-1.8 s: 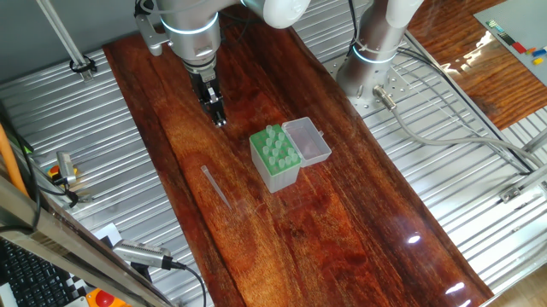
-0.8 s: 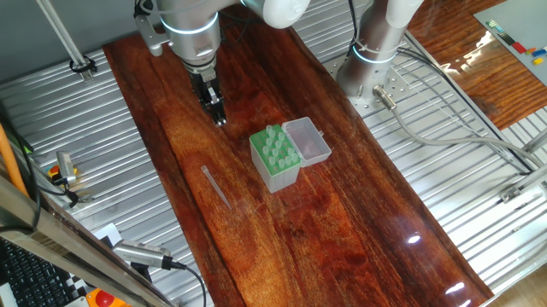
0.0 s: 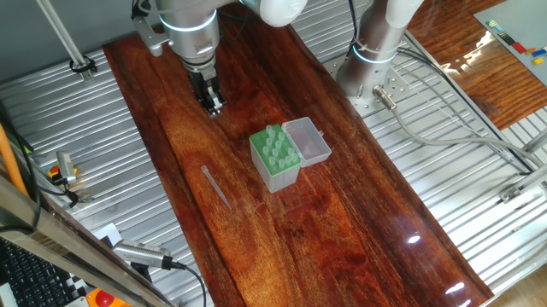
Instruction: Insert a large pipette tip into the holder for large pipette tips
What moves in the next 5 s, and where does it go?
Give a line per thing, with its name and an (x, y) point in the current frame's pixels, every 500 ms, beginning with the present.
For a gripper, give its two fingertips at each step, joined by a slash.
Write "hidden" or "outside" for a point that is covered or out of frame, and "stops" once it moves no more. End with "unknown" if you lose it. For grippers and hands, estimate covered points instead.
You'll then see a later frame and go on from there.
gripper: (213, 115)/(209, 110) (212, 112)/(212, 112) (209, 119)/(209, 119) (199, 130)/(199, 130) (193, 135)/(193, 135) (193, 137)/(193, 137) (197, 153)/(188, 154) (198, 157)/(183, 158) (200, 156)/(185, 157) (208, 152)/(194, 154) (209, 153)/(194, 154)

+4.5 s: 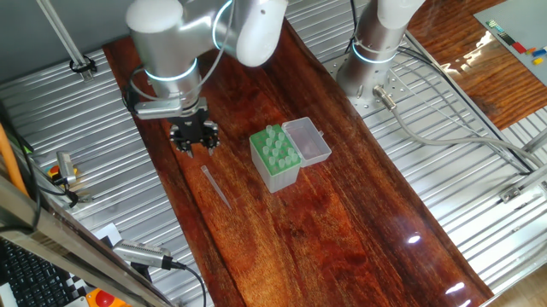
gripper: (208, 152)/(194, 154) (209, 153)/(194, 154) (207, 153)/(193, 155) (205, 158)/(192, 161) (203, 160)/(196, 161) (207, 160)/(193, 163) (209, 166)/(195, 169) (209, 167)/(195, 170) (210, 167)/(198, 169) stops

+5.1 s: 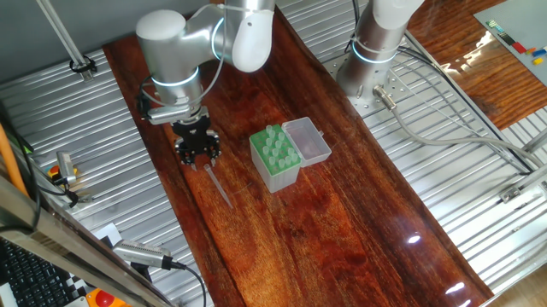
large clear pipette tip: (219, 185) (219, 185) (219, 185) (219, 185) (213, 187) (208, 174) (205, 171) (203, 169) (200, 166) (209, 152) (212, 144)
gripper: (211, 165)/(199, 168) (212, 164)/(199, 168) (214, 164)/(201, 167) (211, 167)/(204, 169) (210, 166)/(206, 167) (208, 154)/(204, 155) (205, 146)/(202, 146) (205, 145)/(201, 144) (206, 143)/(202, 142) (213, 130)/(210, 130) (219, 119)/(215, 118)

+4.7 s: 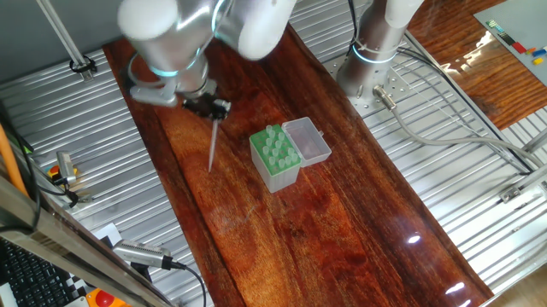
large clear pipette tip: (213, 144) (212, 144) (211, 145) (219, 137) (234, 122) (242, 116) (246, 114) (250, 112) (253, 110) (256, 108) (260, 108)
gripper: (218, 120)/(214, 119) (217, 120)/(213, 119) (218, 119)/(214, 119) (221, 115)/(217, 114) (239, 97)/(235, 96) (248, 90)/(244, 89) (250, 88)/(246, 87) (255, 85)/(251, 84) (260, 81)/(256, 80) (263, 79)/(259, 78) (267, 80)/(263, 79)

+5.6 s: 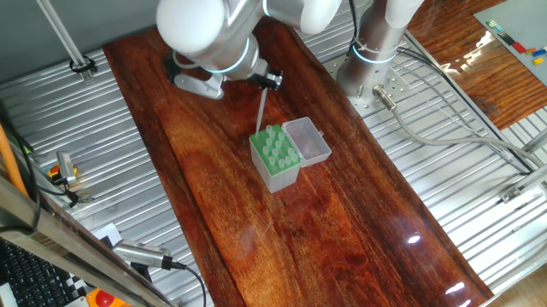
large clear pipette tip: (262, 110) (261, 114) (260, 119) (259, 125) (258, 137) (257, 149) stops
gripper: (267, 83)/(263, 82) (268, 85)/(263, 83) (267, 89)/(263, 88) (267, 94)/(263, 92) (267, 96)/(262, 95) (271, 96)/(258, 93) (274, 94)/(254, 89) (264, 94)/(257, 92) (260, 93)/(260, 93) (244, 96)/(244, 96) (236, 99)/(236, 99)

